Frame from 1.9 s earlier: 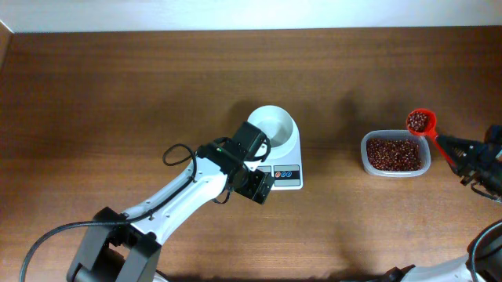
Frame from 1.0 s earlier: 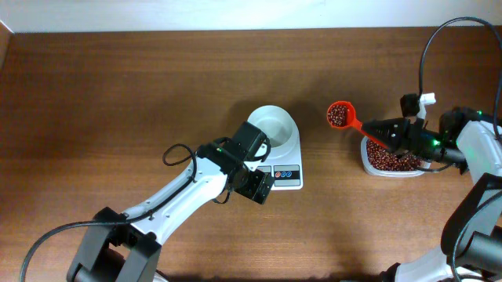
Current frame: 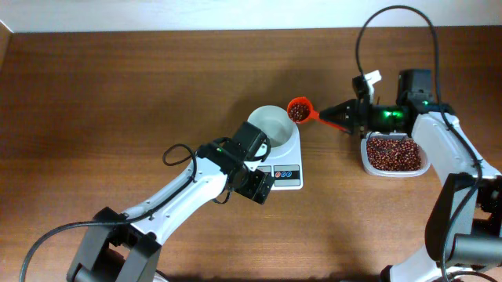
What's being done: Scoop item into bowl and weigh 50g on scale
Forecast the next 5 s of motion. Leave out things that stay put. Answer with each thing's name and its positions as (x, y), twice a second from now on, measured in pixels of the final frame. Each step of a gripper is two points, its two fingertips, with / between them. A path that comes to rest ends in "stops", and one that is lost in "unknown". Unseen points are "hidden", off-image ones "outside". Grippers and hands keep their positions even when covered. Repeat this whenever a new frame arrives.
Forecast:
red measuring scoop: (307, 114) (293, 120) (287, 117) (285, 112) (280, 117) (288, 114) (289, 112) (285, 110) (284, 110) (300, 110) (362, 126)
robot's right gripper: (323, 115)/(323, 115) (304, 122)/(304, 122) (296, 119)/(296, 119) (297, 114)/(297, 114) (288, 121)/(288, 121) (295, 117)/(295, 117) (297, 116)/(297, 116) (292, 110)/(292, 110) (288, 115)/(288, 115) (290, 110)/(290, 110) (374, 126)/(374, 126)

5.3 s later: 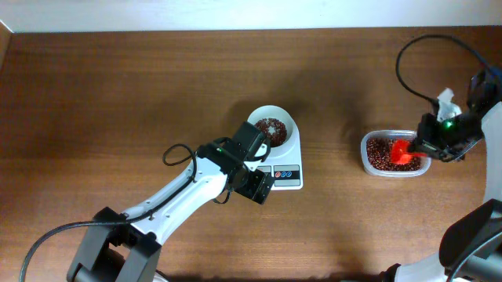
red measuring scoop: (406, 153) (402, 153) (405, 154) (409, 153) (410, 151) (409, 147) (406, 141) (374, 121) (327, 109) (296, 117) (288, 110)
robot's right gripper: (407, 149)/(407, 149) (404, 156)/(404, 156) (409, 148)/(409, 148) (409, 157)/(410, 157) (416, 154)/(416, 154) (418, 151)/(418, 151) (415, 146)/(415, 146) (388, 128)/(388, 128) (343, 115)/(343, 115) (306, 120)/(306, 120) (295, 113)/(295, 113)

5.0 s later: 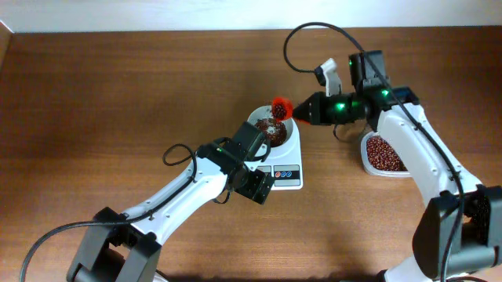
red measuring scoop: (288, 110) (287, 112) (287, 113) (286, 112) (284, 111) (284, 112) (283, 111) (291, 112) (328, 116) (376, 135) (411, 161)
robot's right gripper: (295, 113)/(295, 113) (292, 116)/(292, 116) (294, 116)/(294, 116) (293, 114)/(294, 114) (290, 114)/(291, 114) (291, 116)/(291, 115) (291, 115)/(291, 115) (288, 114)/(288, 114) (286, 114)/(286, 114) (396, 139)/(396, 139) (404, 162)/(405, 162)

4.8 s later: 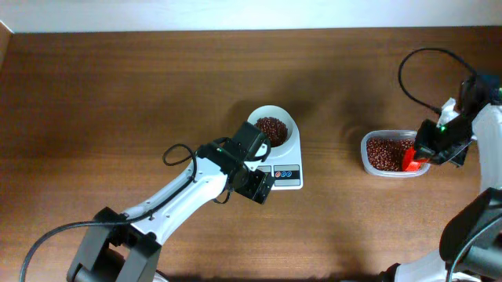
red measuring scoop: (414, 160) (411, 161) (416, 155) (417, 148) (417, 145) (412, 154) (411, 147) (407, 132) (338, 104) (314, 99) (306, 102)
robot's right gripper: (417, 157)/(417, 157) (411, 162)/(411, 162) (414, 156)/(415, 156) (429, 151)/(429, 151) (427, 150)/(427, 150) (420, 154)/(420, 154) (420, 150)/(420, 150) (418, 140)/(418, 140) (353, 106)/(353, 106) (301, 106)/(301, 106) (304, 105)/(304, 105)

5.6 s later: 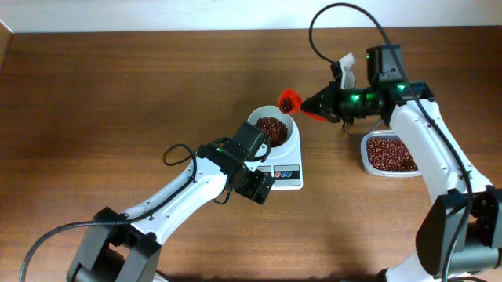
red measuring scoop: (296, 105) (292, 109) (291, 113) (295, 114) (292, 115) (291, 114) (289, 113) (289, 109) stops
robot's left gripper: (234, 177)/(266, 192) (234, 166)/(266, 181) (232, 170)/(264, 185) (231, 169)/(264, 184) (231, 169)/(264, 184) (231, 169)/(264, 184) (231, 169)/(264, 184) (231, 169)/(264, 184) (231, 169)/(264, 184) (231, 169)/(264, 184) (234, 167)/(267, 182)
robot's right gripper: (303, 107)/(303, 107) (295, 111)/(296, 111) (297, 116)/(297, 116) (300, 116)/(301, 116) (293, 120)/(293, 120) (295, 118)/(295, 118) (293, 117)/(293, 117) (299, 111)/(299, 111) stops

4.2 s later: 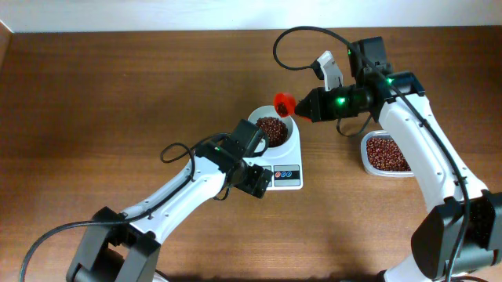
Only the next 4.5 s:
red measuring scoop: (291, 107) (291, 107) (291, 107) (292, 112) (290, 113) (288, 112) stops
robot's left gripper: (231, 169)/(264, 184) (231, 169)/(264, 184) (244, 171)/(271, 186) (235, 170)/(266, 188) (236, 167)/(268, 185) stops
robot's right gripper: (298, 110)/(298, 110) (298, 111)/(298, 111) (298, 110)/(298, 110) (298, 115)/(298, 115) (295, 116)/(296, 116) (292, 116)/(292, 116) (291, 118)/(291, 118) stops

